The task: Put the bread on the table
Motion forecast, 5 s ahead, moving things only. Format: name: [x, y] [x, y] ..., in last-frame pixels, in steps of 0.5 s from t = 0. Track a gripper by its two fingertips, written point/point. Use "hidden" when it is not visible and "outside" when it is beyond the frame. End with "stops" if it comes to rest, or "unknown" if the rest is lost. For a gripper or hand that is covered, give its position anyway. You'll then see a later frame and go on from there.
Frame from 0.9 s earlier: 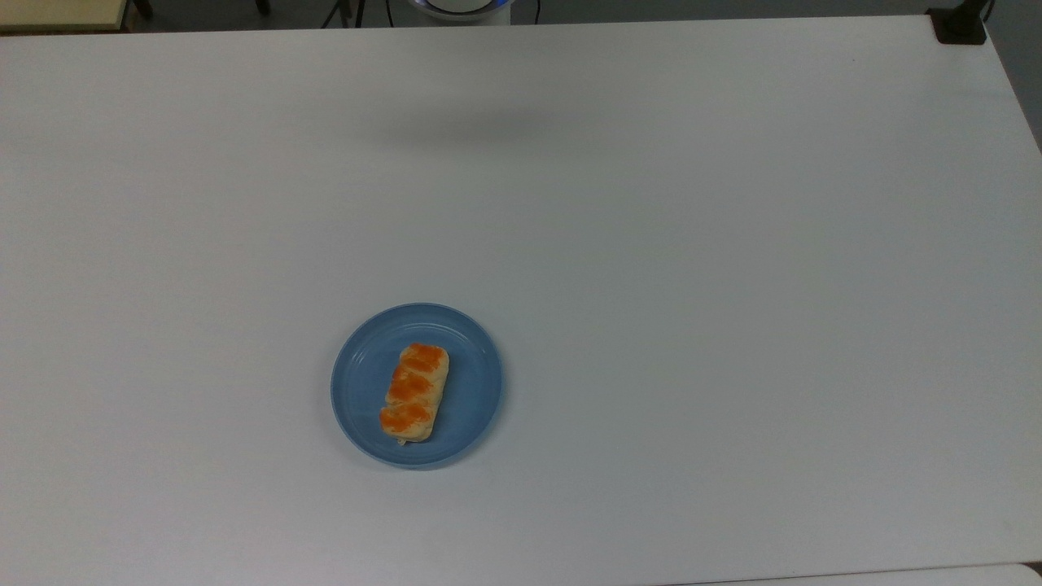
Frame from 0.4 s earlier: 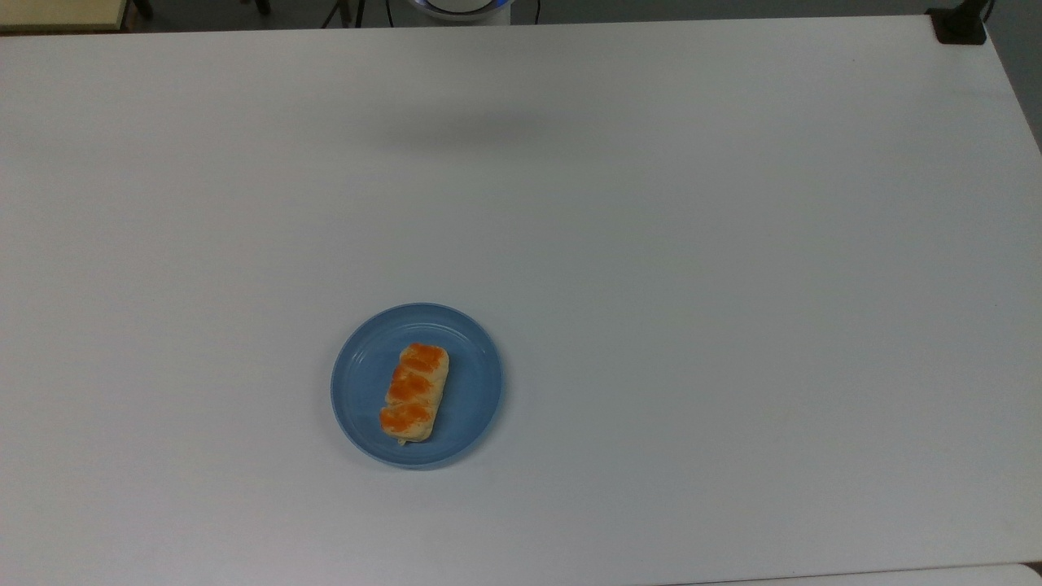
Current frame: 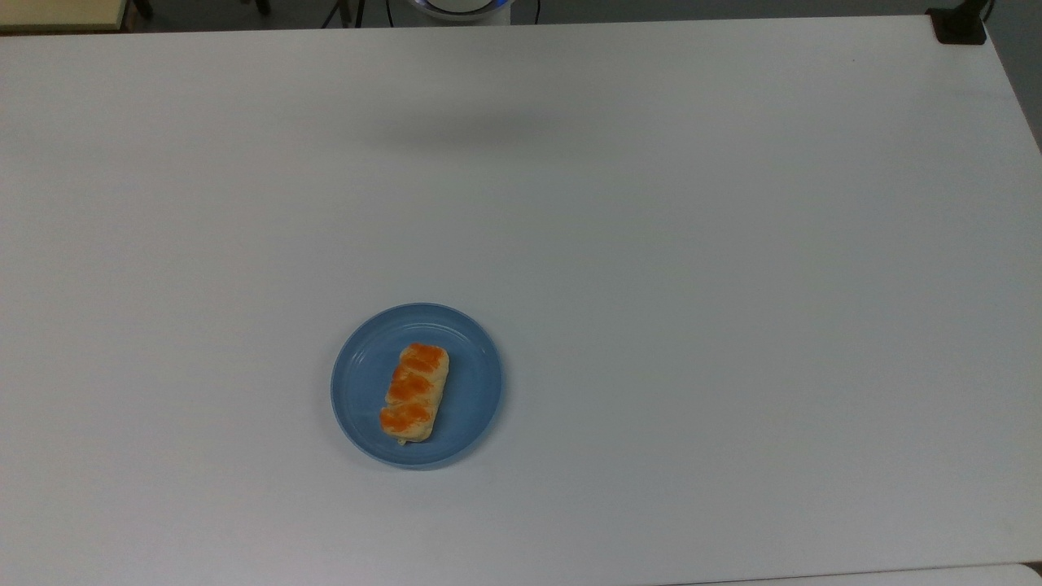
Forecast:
bread with orange stripes: [415, 392] [415, 392] [415, 392] [415, 392] [415, 392] [415, 392] [415, 393] [388, 376] [294, 306] [171, 222] [157, 230]
gripper: outside/[345, 16] [253, 0]/[347, 13] [261, 11]/[355, 16] [289, 161]/[374, 172] [321, 274]/[399, 297] [361, 342]/[433, 365] [388, 364]/[456, 385] [405, 380]/[430, 387] [297, 294]/[324, 302] [151, 201]/[180, 202] [126, 202]/[151, 200]

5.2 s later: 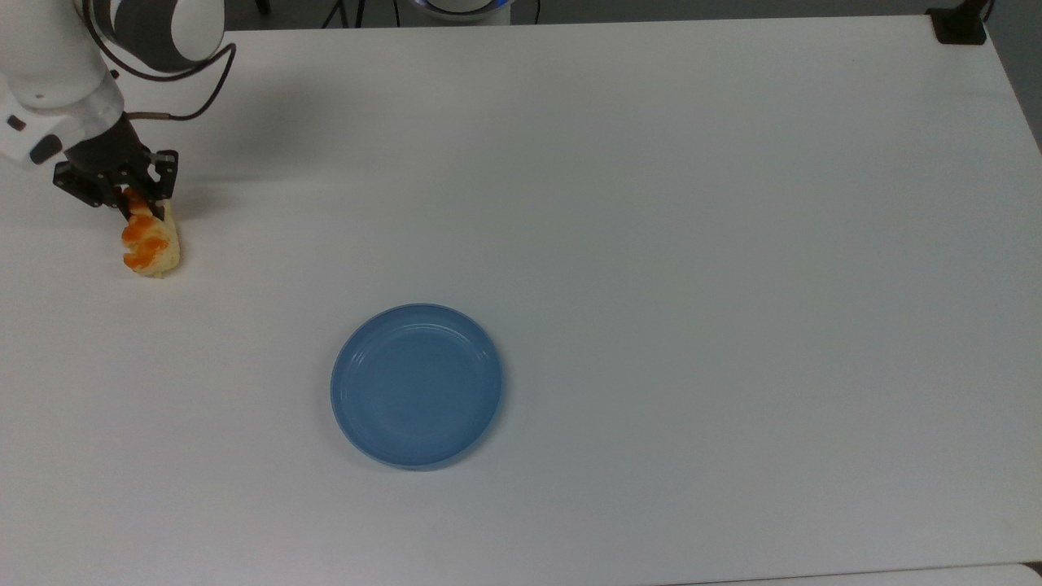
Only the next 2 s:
gripper: [138, 222]/[162, 219] [125, 227]/[174, 220] [97, 165]/[169, 164] [101, 51]/[164, 76] outside/[226, 12]

